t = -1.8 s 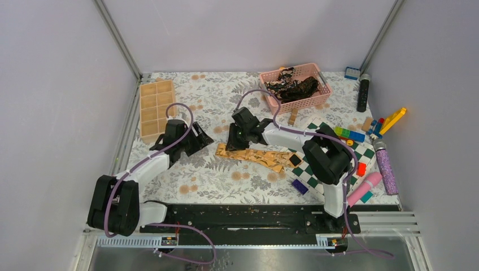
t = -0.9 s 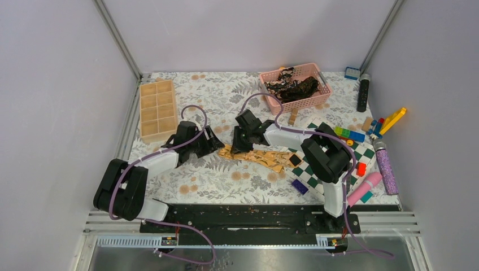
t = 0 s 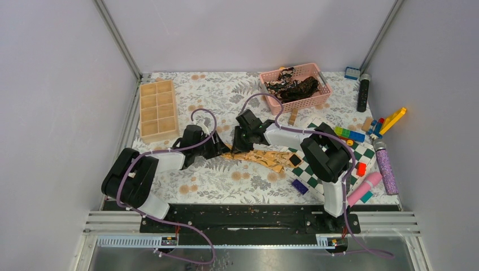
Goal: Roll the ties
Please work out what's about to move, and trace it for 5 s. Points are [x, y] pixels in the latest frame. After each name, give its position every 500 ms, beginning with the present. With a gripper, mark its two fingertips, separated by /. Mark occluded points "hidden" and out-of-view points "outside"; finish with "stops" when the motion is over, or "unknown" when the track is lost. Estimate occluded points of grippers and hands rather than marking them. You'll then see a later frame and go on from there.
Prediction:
robot's left gripper: [223, 152]/[230, 150] [225, 152]/[228, 151] [224, 148]/[229, 148] [220, 146]/[225, 146] [217, 145]/[222, 146] [218, 144]/[224, 145] [222, 145]/[229, 147] [224, 144]/[235, 148] [229, 147]/[240, 151] [225, 133]/[239, 135] [206, 140]/[219, 136]
robot's right gripper: [232, 152]/[235, 152] [235, 146]/[243, 147] [252, 135]/[263, 136] [260, 139]/[271, 141] [269, 138]/[281, 139] [275, 140]/[287, 141] [275, 140]/[288, 142] [276, 141]/[289, 143] [276, 141]/[290, 143] [276, 140]/[290, 143] [253, 142]/[261, 145]

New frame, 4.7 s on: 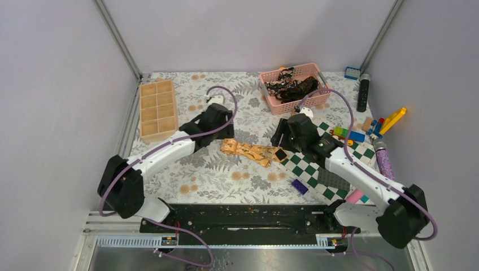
robot's left gripper: [217, 131]/[231, 130] [206, 140]/[219, 135] [208, 139]/[219, 134] [211, 140]/[220, 136] [211, 140]/[220, 137] [195, 139]/[204, 133] [181, 142]/[190, 134] stops
robot's right gripper: [272, 139]/[285, 142] [241, 143]/[248, 146] [232, 147]/[235, 148] [233, 151]/[236, 152] [231, 149]/[238, 151] [224, 135]/[240, 129] [224, 145]/[236, 131] [223, 150]/[234, 136] [225, 149]/[233, 138] [227, 147]/[232, 140] [223, 151]/[233, 138]

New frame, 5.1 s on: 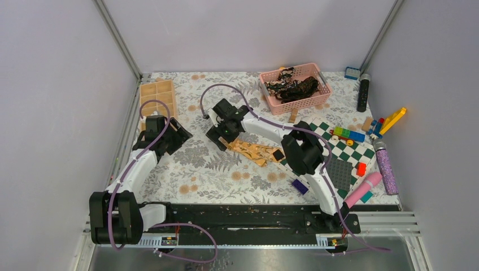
robot's left gripper: [181, 145]/[191, 135] [195, 140]/[207, 132] [207, 134]/[218, 127] [212, 134]/[223, 129] [218, 139]/[228, 134] [222, 141]/[233, 138] [226, 142]/[235, 139] [228, 143]/[234, 141] stops
robot's right gripper: [221, 149]/[232, 136] [224, 126]/[237, 124] [228, 136]/[233, 137] [232, 139]/[236, 141] [234, 144]/[238, 145] [237, 143]/[240, 145] [237, 143]/[241, 145] [238, 143]/[244, 146] [252, 133]/[263, 136] [265, 148]/[275, 150] [260, 161]/[269, 164]

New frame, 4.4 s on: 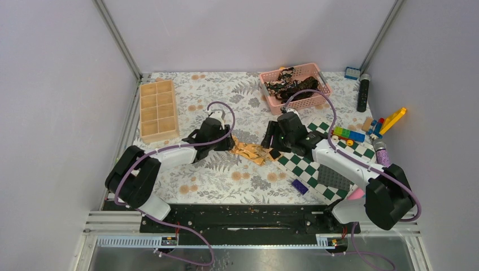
robot's right gripper: [262, 144]/[275, 146] [262, 159]/[272, 162] [257, 160]/[263, 162] [261, 159]/[262, 160] [262, 142]/[263, 142] [266, 145]/[268, 145] [268, 150]/[277, 149] [270, 147]/[278, 147] [274, 145]/[282, 145] [277, 143]/[285, 144] [279, 142]/[287, 143]

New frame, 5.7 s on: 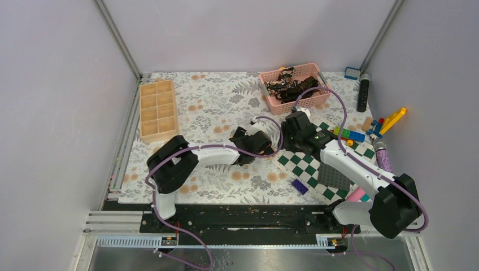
robot's left gripper: [234, 143]/[246, 148] [237, 143]/[249, 149] [237, 136]/[251, 142] [201, 125]/[218, 122] [188, 132]/[204, 128] stops
robot's right gripper: [279, 144]/[289, 145] [279, 144]/[291, 146] [277, 137]/[292, 139] [253, 129]/[269, 122] [236, 143]/[245, 129] [236, 149]/[244, 134] [237, 155]/[244, 140] [237, 155]/[244, 141] [240, 150]/[243, 144] [238, 154]/[245, 141] [239, 152]/[246, 137]

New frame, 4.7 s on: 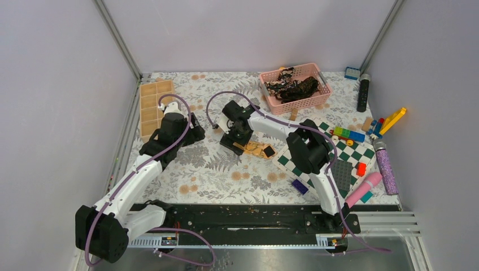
robot's left gripper: [187, 136]/[203, 130] [188, 136]/[203, 130] [189, 136]/[204, 131] [194, 136]/[209, 131] [208, 136]/[222, 131] [218, 135]/[231, 130] [223, 141]/[237, 136] [227, 142]/[240, 138] [231, 144]/[242, 140] [235, 144]/[243, 141] [235, 145]/[242, 143]
robot's right gripper: [238, 155]/[245, 140] [240, 151]/[245, 138] [242, 147]/[244, 141] [237, 147]/[247, 132] [241, 135]/[251, 134] [242, 139]/[247, 139] [244, 142]/[249, 143] [245, 143]/[249, 143] [245, 143]/[249, 143] [246, 142]/[250, 143] [246, 143]/[255, 144]

